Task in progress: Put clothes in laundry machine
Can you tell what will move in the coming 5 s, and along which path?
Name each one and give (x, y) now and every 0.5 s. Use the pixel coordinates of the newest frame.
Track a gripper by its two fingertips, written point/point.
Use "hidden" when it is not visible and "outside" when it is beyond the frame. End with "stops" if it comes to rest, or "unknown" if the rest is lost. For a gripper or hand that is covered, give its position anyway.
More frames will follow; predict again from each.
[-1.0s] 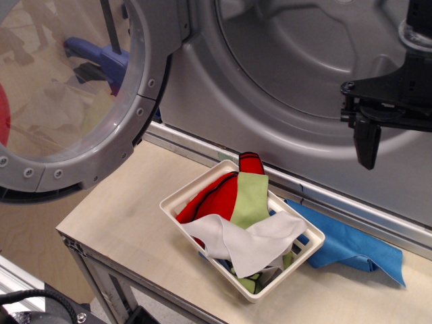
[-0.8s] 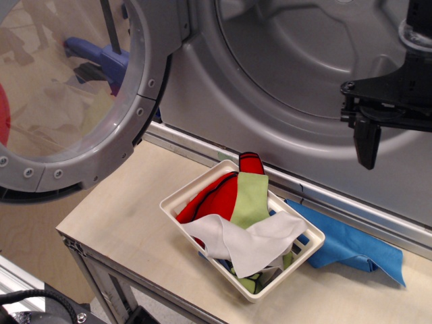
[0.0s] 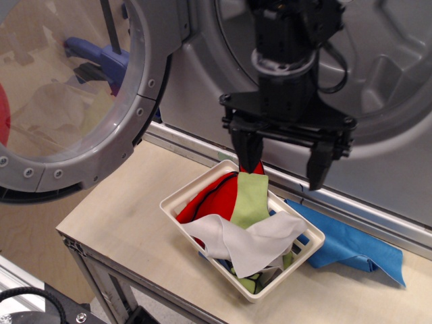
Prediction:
light gray cloth: (248, 243) (248, 243) (248, 243) (247, 244) (245, 245) (248, 234) (255, 215) (308, 143) (338, 90) (312, 86) (299, 91)
black robot gripper: (249, 173)/(315, 189) (244, 189)/(303, 200) (246, 200)/(302, 211) (254, 216)/(297, 224) (263, 231)/(291, 238) (271, 213)/(289, 218) (277, 172)/(289, 176) (314, 92)/(326, 94) (350, 38)/(362, 40) (331, 42)/(343, 44) (318, 57)/(336, 60)

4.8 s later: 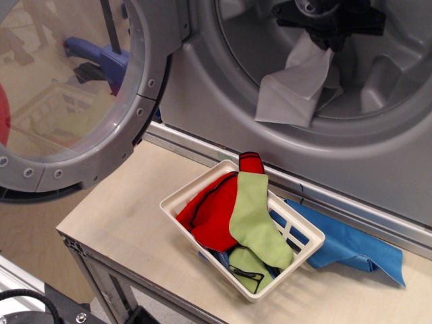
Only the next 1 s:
light gray cloth: (301, 86) (296, 96) (293, 99)
black robot gripper: (324, 49)/(336, 52) (307, 68)/(335, 72) (278, 86)/(330, 93)

